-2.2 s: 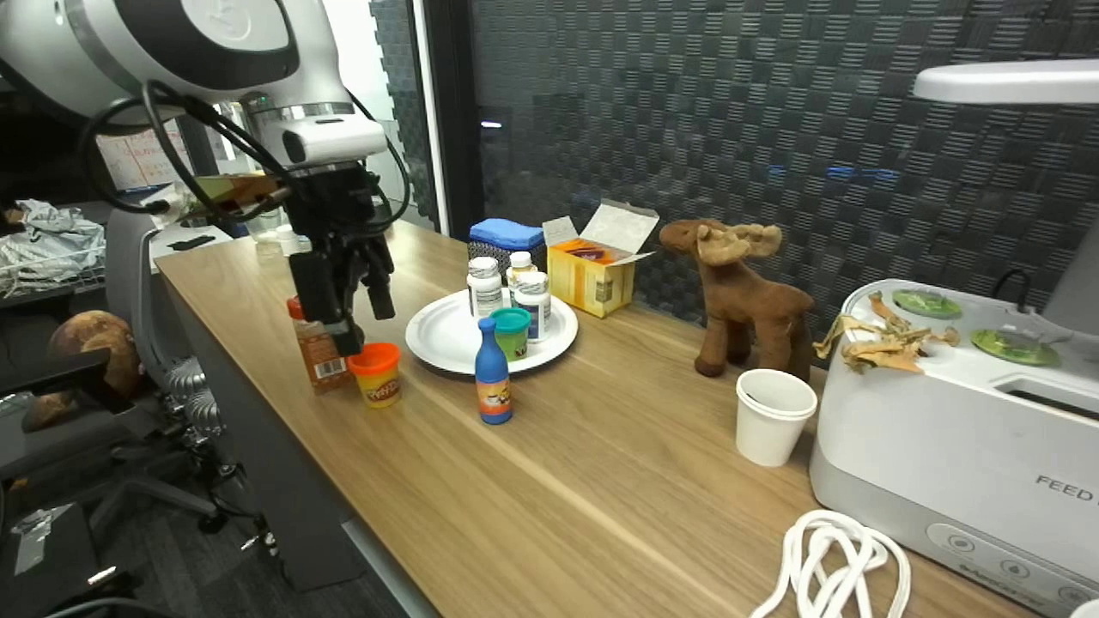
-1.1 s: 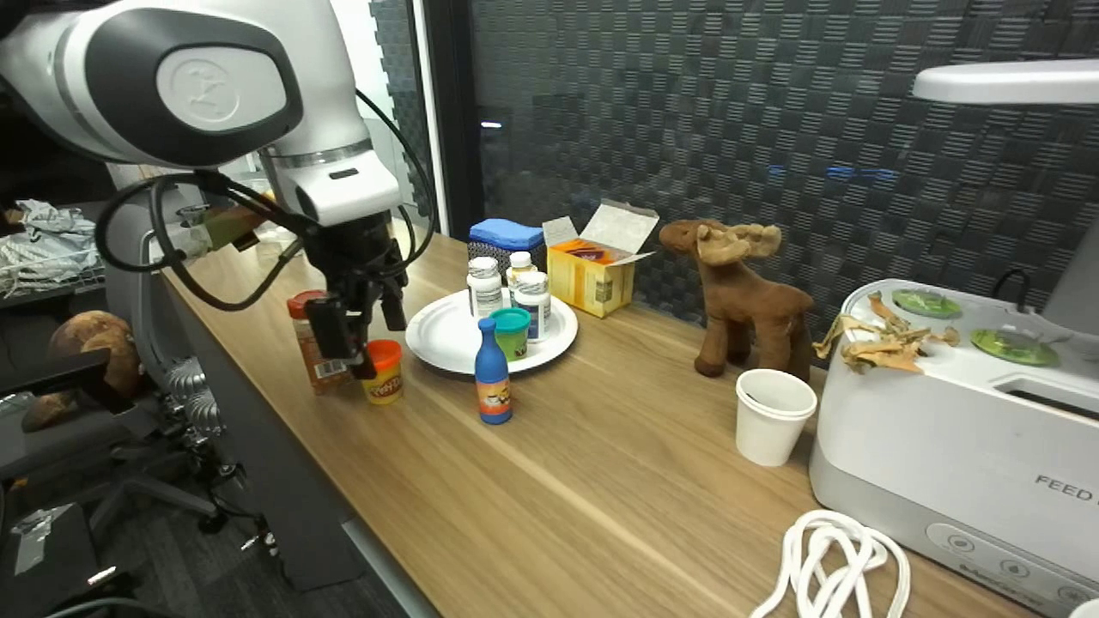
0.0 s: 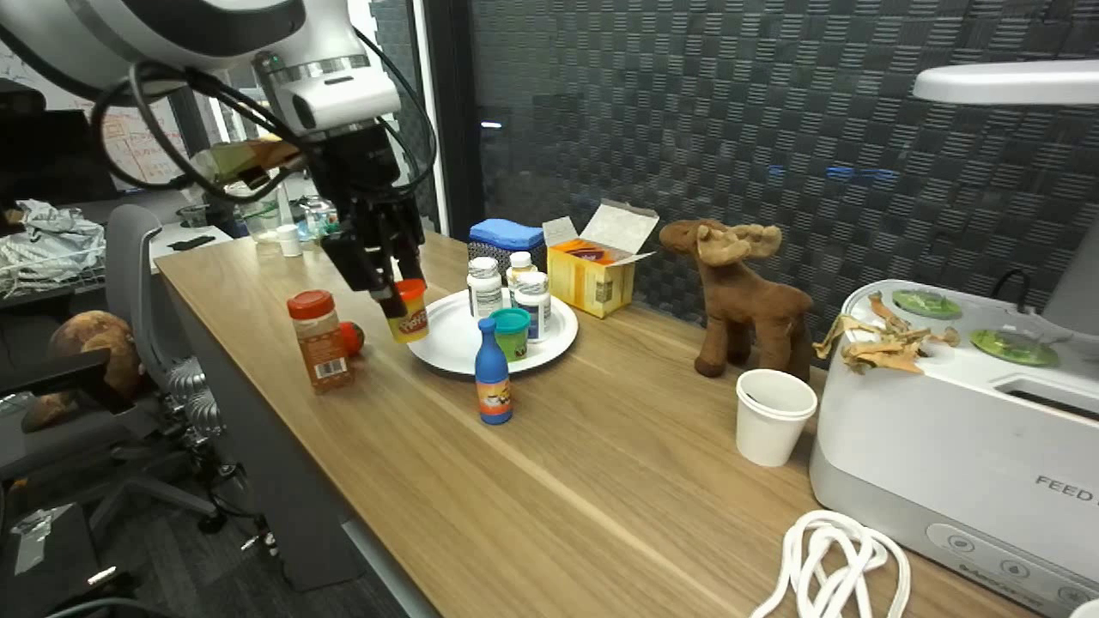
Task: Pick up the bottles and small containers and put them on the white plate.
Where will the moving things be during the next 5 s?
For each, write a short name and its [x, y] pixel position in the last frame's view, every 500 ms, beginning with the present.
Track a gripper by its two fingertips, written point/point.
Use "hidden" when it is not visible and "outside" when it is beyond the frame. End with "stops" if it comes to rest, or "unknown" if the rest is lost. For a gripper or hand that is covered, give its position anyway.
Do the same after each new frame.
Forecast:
yellow Play-Doh tub with orange lid: [405, 311] [432, 307] [451, 306] stops
gripper: [398, 316]/[416, 293] [442, 300]/[452, 279] [453, 313]/[456, 292] [452, 315]/[454, 295] [452, 308]/[454, 277] [391, 283]/[405, 262] [330, 253]/[354, 244] [337, 302]/[347, 282] [374, 347]/[367, 317] [391, 323]/[379, 291] [371, 313]/[362, 281]

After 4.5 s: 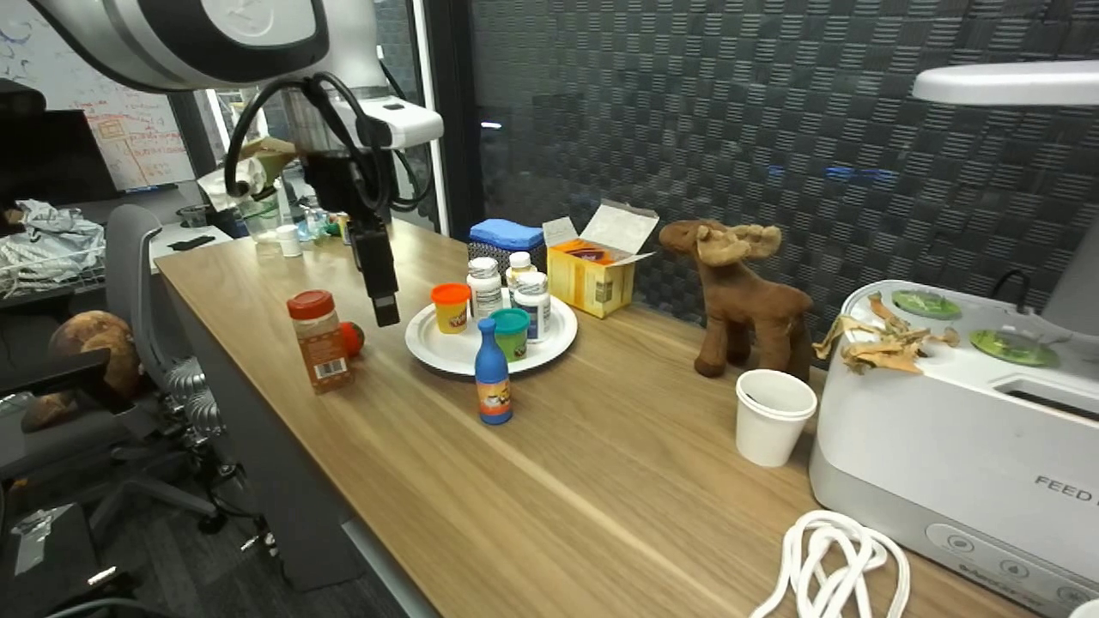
spice bottle with red cap: [319, 342] [315, 340] [310, 339] [306, 338] [306, 338] [306, 338] [305, 337] [304, 333] [329, 300] [382, 289] [453, 301]
red toy strawberry: [347, 340] [347, 340] [347, 340] [347, 340] [347, 340] [347, 340] [347, 340] [347, 340] [371, 329] [393, 320] [383, 322]
gripper: [390, 322]/[378, 290] [369, 313]/[361, 280] [314, 309]/[315, 280] [300, 313]/[313, 285] [285, 327]/[309, 299] [279, 319]/[307, 292] [280, 318]/[300, 301] [277, 312]/[298, 298] [294, 273]/[321, 260] [343, 267]/[369, 253] [428, 289]/[448, 271]

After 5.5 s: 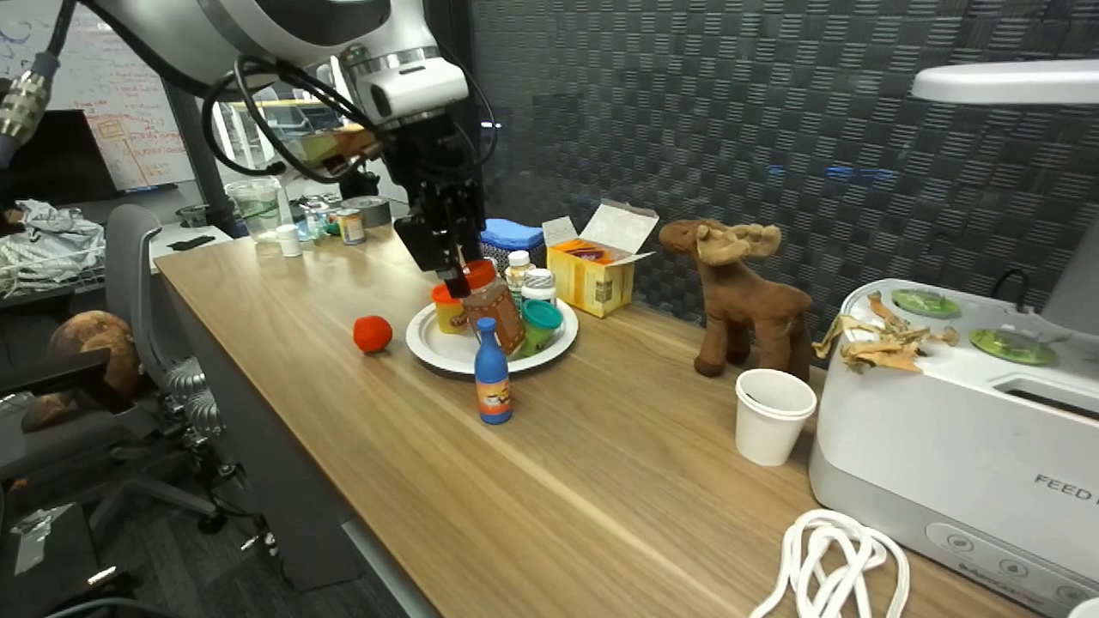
gripper: [463, 296]/[479, 277] [454, 296]/[468, 278] [467, 298]/[476, 280] [488, 286]/[494, 270] [486, 282]/[489, 268] [478, 280]/[484, 261] [461, 260]/[468, 239] [401, 292]/[399, 271] [394, 342]/[388, 316] [386, 347]/[378, 316] [376, 340]/[372, 317]

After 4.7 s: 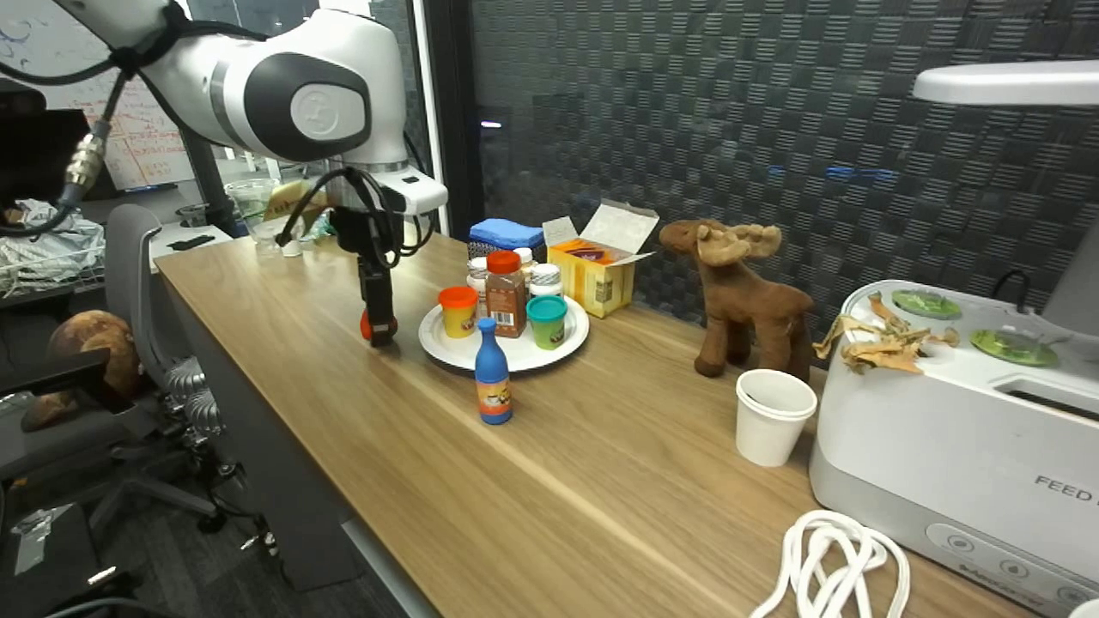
red toy strawberry: [378, 324] [374, 322] [368, 312] [380, 302] [430, 322] [449, 331] [461, 335] [468, 332] [489, 328] stops
gripper: [381, 345]/[374, 313] [369, 338]/[366, 319] [362, 325]/[359, 307] [365, 319]/[367, 300] [426, 342]/[429, 319] [446, 353]/[448, 329] [453, 351]/[454, 327] [450, 347]/[449, 317] [442, 336]/[441, 295] [409, 306]/[425, 272] [402, 298]/[430, 272]

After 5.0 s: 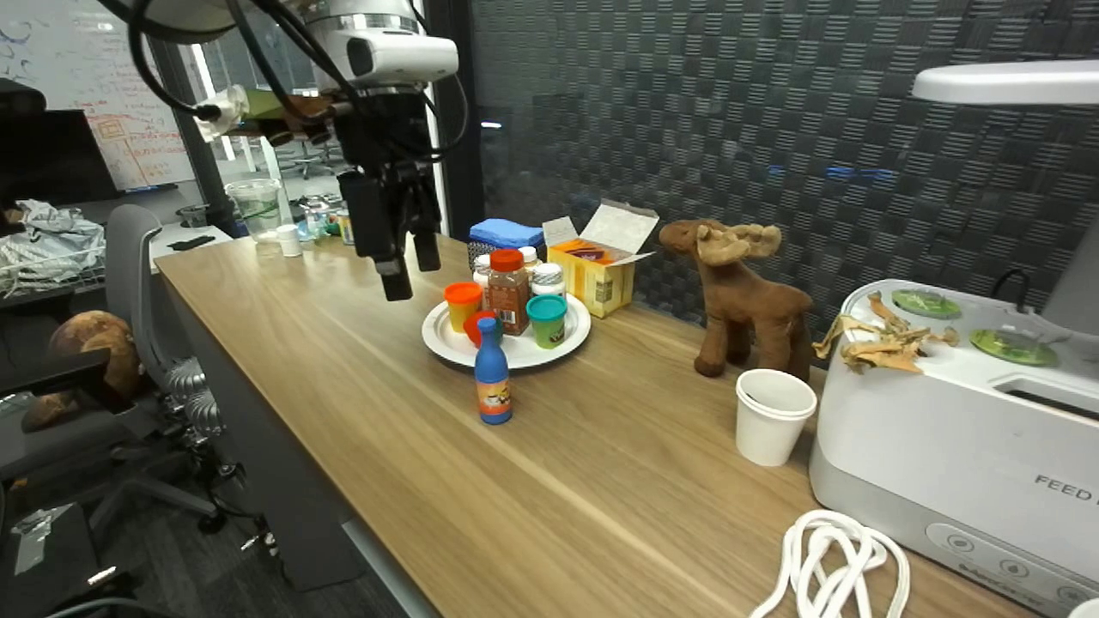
blue toy bottle: [493, 374] [493, 374] [493, 374] [493, 374] [492, 374] [495, 355] [508, 311] [512, 302] [500, 311] [493, 314] [491, 316]
gripper: [402, 298]/[430, 272] [436, 310]/[463, 281] [458, 335]/[484, 300] [487, 353]/[500, 331] [494, 349]/[499, 340] [497, 338]/[502, 329] [509, 271]/[512, 264] [514, 283]/[517, 276] [504, 289]/[507, 282] [492, 295]/[495, 288] [486, 284]/[496, 263]

